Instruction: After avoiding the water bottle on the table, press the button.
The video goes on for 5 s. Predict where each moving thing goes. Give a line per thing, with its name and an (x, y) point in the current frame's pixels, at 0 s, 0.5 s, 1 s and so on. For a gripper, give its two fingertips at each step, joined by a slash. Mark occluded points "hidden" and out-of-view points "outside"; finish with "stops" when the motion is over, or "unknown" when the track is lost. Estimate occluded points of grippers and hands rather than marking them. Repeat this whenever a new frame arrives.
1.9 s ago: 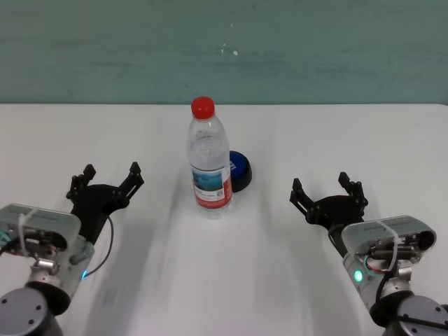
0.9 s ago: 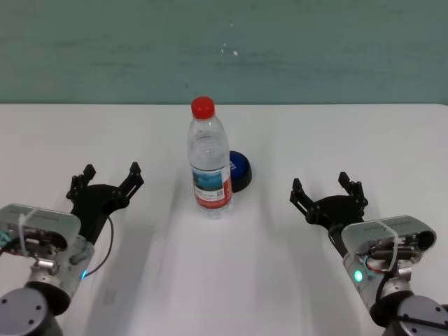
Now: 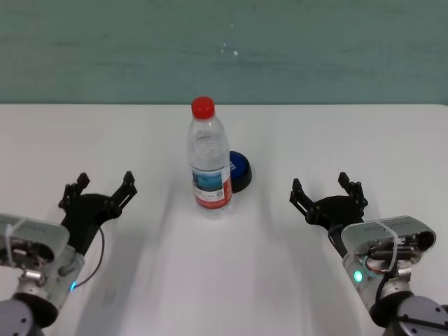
robot's left gripper: (75, 164)/(121, 171) (72, 169)/(119, 177) (72, 173)/(120, 183) (81, 175)/(130, 187) (96, 173)/(144, 187) (106, 171)/(154, 185) (114, 170)/(162, 184) (122, 171)/(169, 186) (128, 172)/(175, 187) (131, 173)/(177, 188) (133, 175)/(179, 190)

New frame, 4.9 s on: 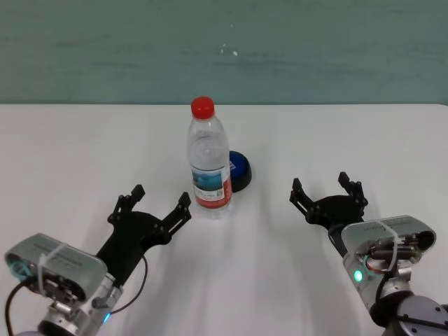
robot's left gripper: (132, 174)/(179, 190) (136, 175)/(181, 191) (139, 176)/(184, 191) (140, 175)/(184, 190) (139, 175)/(183, 190) (135, 175)/(180, 189) (120, 171)/(166, 185) (100, 164)/(147, 176) (92, 155)/(139, 167) (98, 145)/(143, 157) (105, 136)/(149, 148)

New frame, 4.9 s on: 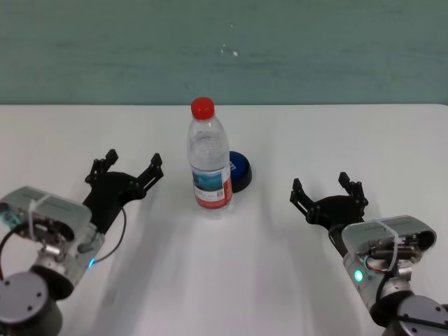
robot's left gripper: (104, 138)/(149, 150) (107, 130)/(151, 142) (110, 125)/(153, 136) (111, 121)/(154, 133) (115, 117)/(158, 129) (121, 114)/(163, 127) (127, 114)/(169, 127) (132, 115)/(173, 128) (134, 115)/(175, 128) (133, 116)/(174, 129) (130, 116)/(171, 128)

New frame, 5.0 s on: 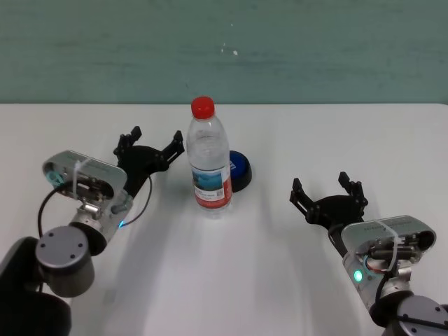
robot's left gripper: (130, 116)/(171, 128) (121, 115)/(163, 127) (112, 116)/(154, 127) (102, 117)/(145, 127) (85, 122)/(129, 131) (66, 132)/(112, 140) (60, 144)/(108, 151) (67, 154)/(115, 163) (79, 162)/(127, 173) (88, 165)/(136, 177) (89, 166)/(137, 178)

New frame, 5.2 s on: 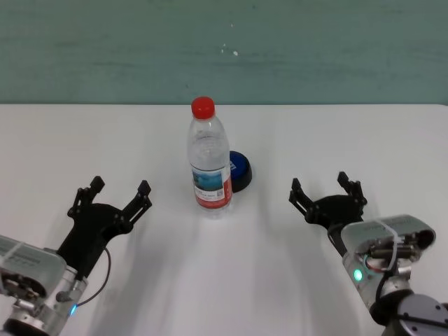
robot's right gripper: (295, 174)/(338, 168) (301, 166)/(344, 159) (306, 151)/(348, 142) (299, 136)/(340, 125) (282, 122)/(321, 109) (263, 118)/(300, 103) (246, 121)/(282, 106) (236, 128)/(270, 114) (231, 137)/(264, 124) (230, 144)/(262, 132) (233, 140)/(266, 127)

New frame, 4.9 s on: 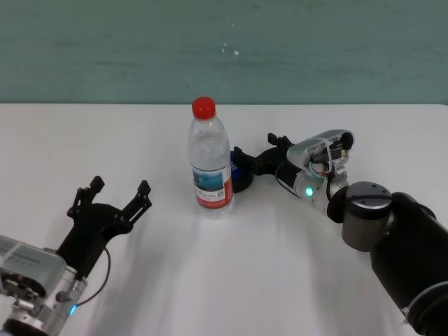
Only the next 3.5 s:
robot's right gripper: (232, 142)/(265, 129) (237, 130)/(272, 116) (250, 124)/(288, 110) (263, 128)/(304, 114) (265, 144)/(309, 129) (259, 164)/(304, 149) (251, 175)/(295, 159) (250, 177)/(295, 161)

